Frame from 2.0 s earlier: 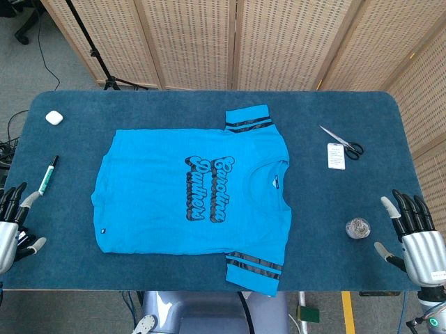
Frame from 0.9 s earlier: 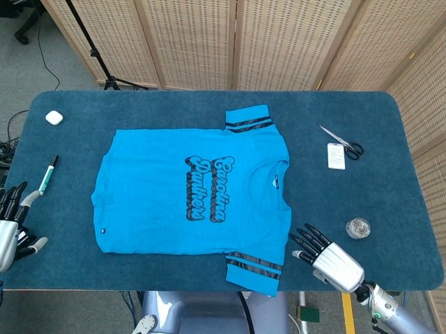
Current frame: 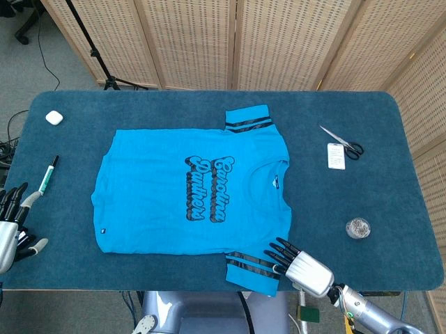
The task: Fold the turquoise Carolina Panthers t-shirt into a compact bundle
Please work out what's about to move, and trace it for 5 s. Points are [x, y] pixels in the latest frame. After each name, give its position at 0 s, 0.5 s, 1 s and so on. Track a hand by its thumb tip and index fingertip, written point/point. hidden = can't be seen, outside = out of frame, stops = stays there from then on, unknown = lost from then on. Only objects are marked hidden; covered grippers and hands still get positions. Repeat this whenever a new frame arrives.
left robot hand: [47, 240]/[40, 193] [46, 240]/[38, 193] [46, 239]/[39, 193] [47, 239]/[39, 193] [46, 239]/[38, 192] [46, 239]/[38, 192] [51, 242]/[46, 195] [64, 253]/[65, 207] [78, 256]/[87, 217] [92, 256]/[103, 224] [100, 254]/[113, 228]
right robot hand: [293, 285]/[275, 271] [288, 282]/[269, 269] [284, 281]/[264, 267] [276, 278]/[259, 265] [272, 277]/[256, 266] [270, 275]/[260, 269] [271, 276]/[265, 272] [273, 279]/[267, 276] [275, 276]/[270, 273] stops

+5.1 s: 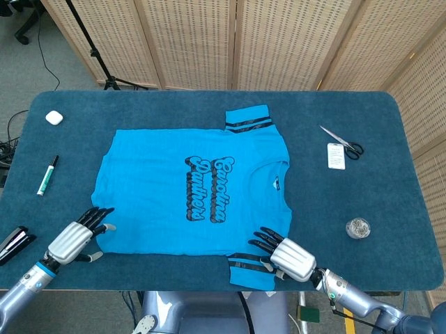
turquoise t-shirt: [199, 194] [199, 194] [199, 194] [199, 193] [199, 200] [203, 222] [205, 228] [207, 234] [208, 239] [208, 238] [208, 224]
left robot hand: [102, 253]/[115, 229] [105, 250]/[116, 233] [105, 250]/[110, 244] [104, 246]/[109, 240] [102, 255]/[108, 250] [105, 276]/[111, 271] [110, 289]/[117, 284] [114, 300]/[120, 295] [114, 307]/[120, 301] [112, 294]/[119, 288] [108, 253]/[114, 246]
right robot hand: [277, 273]/[271, 270] [277, 272]/[271, 270] [277, 271]/[272, 269] [277, 272]/[271, 270] [281, 285]/[275, 282] [287, 316]/[282, 313] [292, 325]/[286, 323] [296, 331]/[290, 330] [299, 333]/[292, 333] [300, 323]/[294, 321] [298, 270]/[292, 266]

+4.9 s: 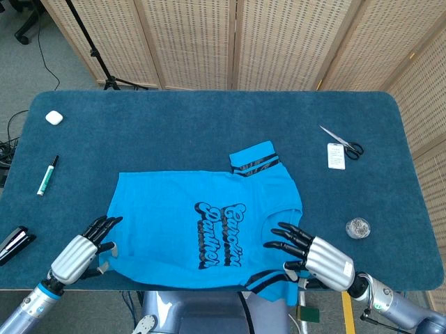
turquoise t-shirt: [208, 228] [210, 205] [208, 199] [207, 196] [207, 193] stops
left robot hand: [108, 263]/[115, 256] [107, 211]/[111, 204] [112, 187]/[116, 180] [117, 180]/[119, 163] [121, 183]/[121, 144] [95, 186]/[89, 143] [93, 193]/[88, 150] [94, 197]/[90, 153] [91, 203]/[89, 159] [89, 225]/[94, 181] [94, 234]/[99, 193]
right robot hand: [300, 282]/[295, 279] [286, 219]/[283, 214] [274, 184]/[272, 179] [271, 169]/[270, 164] [272, 163]/[271, 157] [275, 155]/[274, 150] [282, 148]/[280, 104] [291, 136]/[301, 92] [291, 136]/[302, 90] [312, 171]/[317, 122] [345, 209]/[352, 158]

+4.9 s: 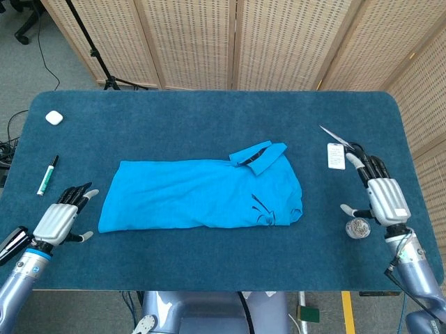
turquoise t-shirt: [207, 191] [207, 191] [207, 191] [207, 191] [207, 191] [205, 192] [180, 197] [142, 203] [118, 206] [115, 206] [131, 207]
left robot hand: [92, 233]/[98, 191] [100, 239]/[105, 201] [108, 237]/[112, 206] [112, 232]/[115, 216] [109, 232]/[110, 226] [98, 231]/[99, 226] [64, 225]/[66, 220] [24, 219]/[25, 213] outside [1, 196]/[1, 188] [55, 188]/[55, 180]
right robot hand: [341, 206]/[348, 154] [358, 224]/[368, 172] [363, 227]/[375, 176] [363, 225]/[378, 174] [363, 225]/[379, 173] [363, 225]/[379, 173] [363, 225]/[379, 172] [363, 225]/[378, 172] [362, 224]/[378, 172] [363, 224]/[379, 171] [365, 224]/[382, 171]

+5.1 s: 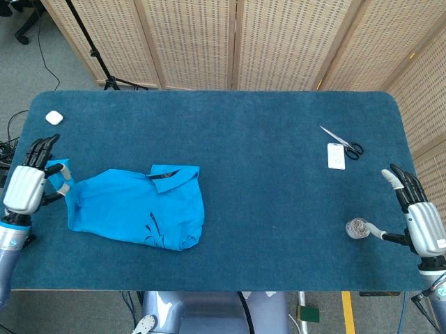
turquoise t-shirt: [135, 207] [154, 207] stops
left robot hand: [68, 186]/[69, 178] [166, 218]/[170, 212] [182, 245]/[187, 241] [185, 249]/[203, 218] [171, 220]/[185, 185] [153, 189]/[165, 160] [146, 181]/[157, 162] [150, 184]/[160, 169] [153, 187]/[164, 174] [156, 185]/[163, 180] [156, 180]/[160, 178]
right robot hand: [366, 224]/[383, 171] [371, 223]/[392, 169] [372, 223]/[393, 169] [371, 223]/[392, 169] [372, 221]/[392, 167] [374, 216]/[394, 163] [376, 212]/[395, 159] [377, 210]/[398, 158] stops

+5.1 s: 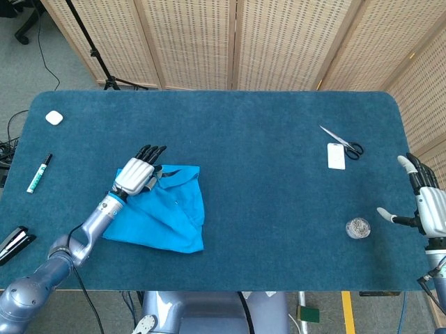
left robot hand: [156, 179]/[160, 177] [153, 170]/[156, 167] [153, 163]/[157, 155] [152, 160]/[154, 133] [158, 179]/[166, 154] [159, 197]/[168, 175] [162, 202]/[170, 184] [165, 202]/[172, 188] [166, 202]/[171, 191] stops

